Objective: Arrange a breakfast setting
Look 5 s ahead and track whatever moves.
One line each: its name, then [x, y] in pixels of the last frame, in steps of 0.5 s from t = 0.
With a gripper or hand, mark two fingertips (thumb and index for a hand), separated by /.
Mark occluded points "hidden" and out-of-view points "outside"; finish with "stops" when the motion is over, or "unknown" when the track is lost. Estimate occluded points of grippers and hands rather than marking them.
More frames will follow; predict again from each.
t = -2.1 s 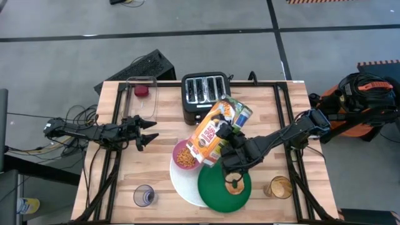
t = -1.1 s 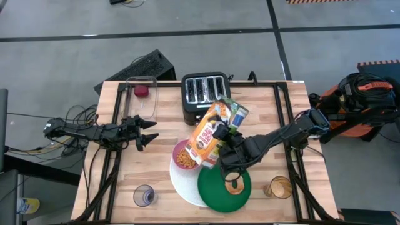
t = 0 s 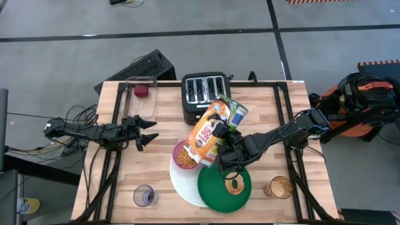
orange cereal box: [216, 131] [222, 131] [222, 130] [218, 127] [219, 127] [224, 121] [229, 114] [246, 89] [268, 69] [271, 78] [268, 86]
robot's right gripper: [224, 125]/[219, 122] [231, 127]/[227, 122] [230, 127]/[225, 123] [226, 123]/[220, 120] [227, 125]/[222, 121] [232, 129]/[229, 123] [240, 127]/[240, 120] [250, 101]/[256, 94] [264, 84]/[273, 81] [261, 95]/[268, 94] [258, 101]/[266, 101]

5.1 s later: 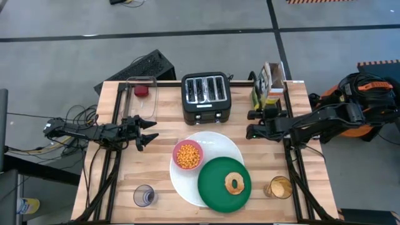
orange cereal box: [268, 86] [265, 92] stops
robot's right gripper: [259, 101]/[266, 101] [255, 103]/[265, 103] [250, 105]/[265, 105] [250, 110]/[265, 108] [249, 121]/[261, 117] [244, 133]/[251, 122] [249, 136]/[248, 118] [254, 139]/[251, 123] [254, 142]/[251, 127] [251, 145]/[248, 130] [251, 145]/[248, 130]

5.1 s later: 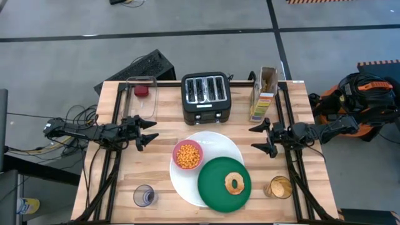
robot's left gripper: [157, 123]/[159, 134] [156, 121]/[158, 130] [148, 111]/[152, 118] [133, 97]/[140, 97] [132, 89]/[138, 84] [133, 79]/[145, 72] [135, 86]/[149, 79] [134, 91]/[148, 87] [139, 96]/[152, 88] [143, 98]/[155, 88] [152, 99]/[160, 86]

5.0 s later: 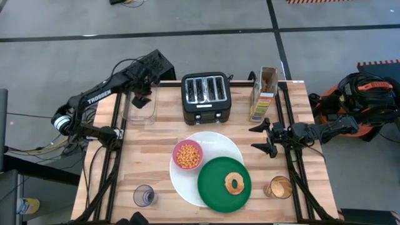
gloved human hand: outside outside [123, 223]/[131, 213] [144, 213]/[141, 184] [141, 212]/[139, 182] [132, 214]/[134, 188] [123, 216]/[129, 194] [122, 215]/[128, 192] [122, 214]/[128, 189] [121, 214]/[127, 186] [121, 217]/[130, 192]
robot's left gripper: [152, 99]/[160, 86] [163, 102]/[166, 86] [163, 69]/[158, 51] [161, 59]/[157, 42] [142, 84]/[142, 69] [131, 89]/[136, 77] [134, 90]/[139, 78] [140, 78]/[143, 64] [138, 82]/[141, 68] [135, 84]/[139, 71] [135, 96]/[141, 85]

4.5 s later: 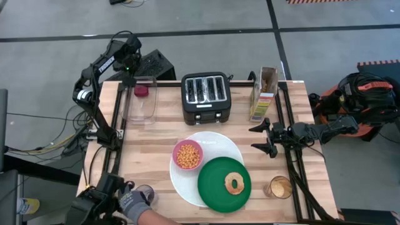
dark red fruit: [141, 91] [141, 91] [141, 91] [141, 91] [144, 90] [147, 90] [148, 92] [149, 94] [149, 97] [149, 96] [149, 88]
translucent purple cup: [144, 196] [144, 196] [144, 196] [143, 196] [143, 196] [146, 194] [150, 191] stops
gloved human hand: [121, 214]/[127, 186] [121, 217]/[130, 192] [121, 219]/[132, 197] [117, 221]/[127, 202] [117, 223]/[125, 205] [123, 223]/[131, 205] [129, 222]/[139, 203] [133, 222]/[144, 204] [134, 223]/[144, 209] [132, 223]/[143, 209] outside
robot's left gripper: [135, 84]/[139, 71] [135, 96]/[141, 85] [139, 97]/[144, 85] [127, 97]/[133, 85] [127, 103]/[133, 91] [134, 101]/[139, 89] [140, 99]/[145, 86] [145, 99]/[151, 88] [145, 102]/[151, 93] [145, 99]/[150, 91] [140, 92]/[147, 85]

